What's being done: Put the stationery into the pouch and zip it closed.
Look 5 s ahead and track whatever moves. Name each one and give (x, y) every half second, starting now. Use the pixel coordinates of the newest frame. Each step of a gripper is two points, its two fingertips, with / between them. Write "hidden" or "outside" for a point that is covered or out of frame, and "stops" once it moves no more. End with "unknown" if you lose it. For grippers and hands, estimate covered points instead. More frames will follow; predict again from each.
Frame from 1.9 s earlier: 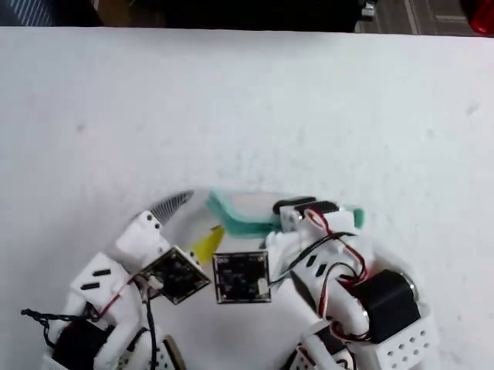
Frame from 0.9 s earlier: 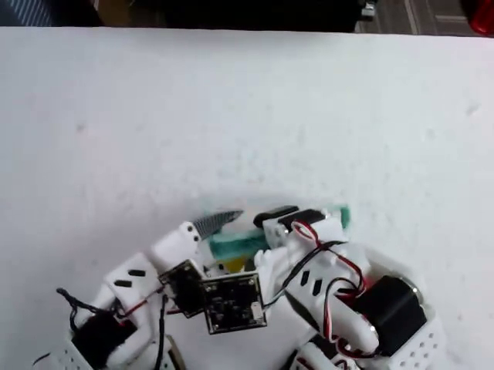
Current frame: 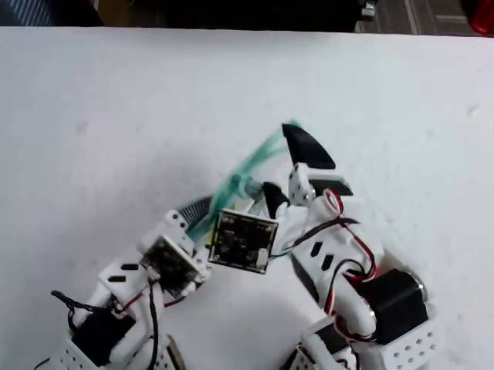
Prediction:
translucent teal-edged zip pouch: (243, 189) (231, 183) (230, 183) (224, 182) (219, 180) (222, 185) (224, 187) (227, 188) (225, 185) stops
left gripper: (218, 196)/(234, 203) (209, 184)/(225, 184) (209, 185)/(225, 185) (204, 184)/(218, 185) (199, 184)/(215, 188) (192, 181)/(217, 199) (196, 185)/(218, 200) (204, 193)/(219, 197) (194, 190)/(211, 194) stops
right gripper: (264, 183)/(283, 124) (272, 167)/(306, 112) (244, 176)/(269, 146) (225, 174)/(239, 156) (214, 169)/(224, 155) (212, 163)/(223, 147) (215, 153)/(227, 137) (220, 142)/(232, 127) (256, 123)/(267, 113) (265, 105)/(275, 96) (273, 87)/(282, 79)

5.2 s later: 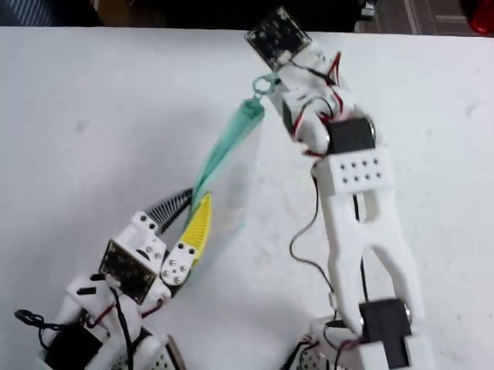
translucent teal-edged zip pouch: (224, 181) (222, 181) (222, 181) (225, 182) (228, 182) (225, 182) (225, 182) (226, 183) (226, 184) (223, 184) (215, 155)
left gripper: (193, 189)/(210, 193) (192, 187)/(208, 190) (192, 187)/(208, 190) (196, 188)/(212, 192) (197, 189)/(214, 193) (196, 188)/(212, 192) (196, 188)/(212, 192) (196, 189)/(212, 192) (197, 189)/(213, 192) (205, 191)/(222, 202) (196, 203)/(227, 224)
right gripper: (276, 79)/(286, 72) (269, 70)/(278, 64) (268, 70)/(276, 64) (316, 72)/(325, 66) (348, 82)/(357, 72) (277, 104)/(349, 90) (301, 125)/(373, 108) (239, 143)/(301, 122) (213, 153)/(255, 139) (220, 154)/(240, 149) (218, 131)/(228, 129)

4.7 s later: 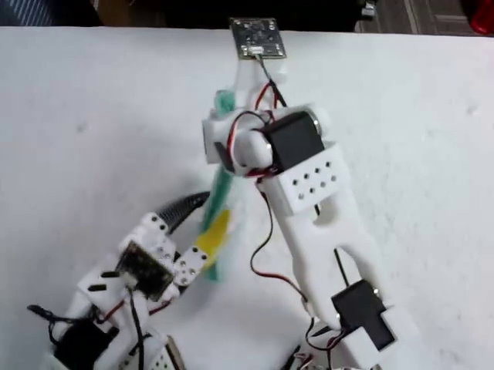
translucent teal-edged zip pouch: (222, 183) (211, 136) (261, 180) (253, 196) (250, 205) stops
left gripper: (210, 193)/(228, 209) (187, 210)/(225, 234) (147, 177)/(187, 183) (140, 162)/(178, 164) (139, 159)/(177, 161) (139, 157)/(178, 159) (113, 167)/(142, 169) (81, 181)/(98, 183) (49, 194)/(53, 197) (42, 230)/(47, 232) (61, 227)/(65, 229)
right gripper: (222, 153)/(233, 150) (215, 116)/(225, 114) (297, 131)/(306, 129) (304, 164)/(312, 163) (303, 177)/(317, 175) (321, 161)/(338, 160) (344, 163)/(359, 161) (366, 169)/(378, 168) (389, 176)/(398, 174) (376, 203)/(384, 201) (350, 205)/(357, 203)

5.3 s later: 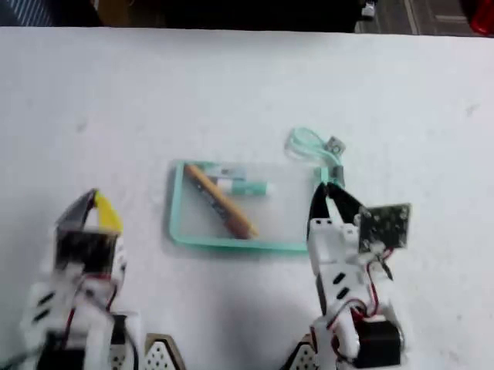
left gripper: (93, 190)/(98, 191) (125, 210)/(130, 211) (128, 232)/(132, 234) (129, 241)/(134, 243) stops
right gripper: (323, 183)/(330, 182) (307, 203)/(313, 203) (308, 239)/(314, 238) (306, 254)/(312, 253) stops

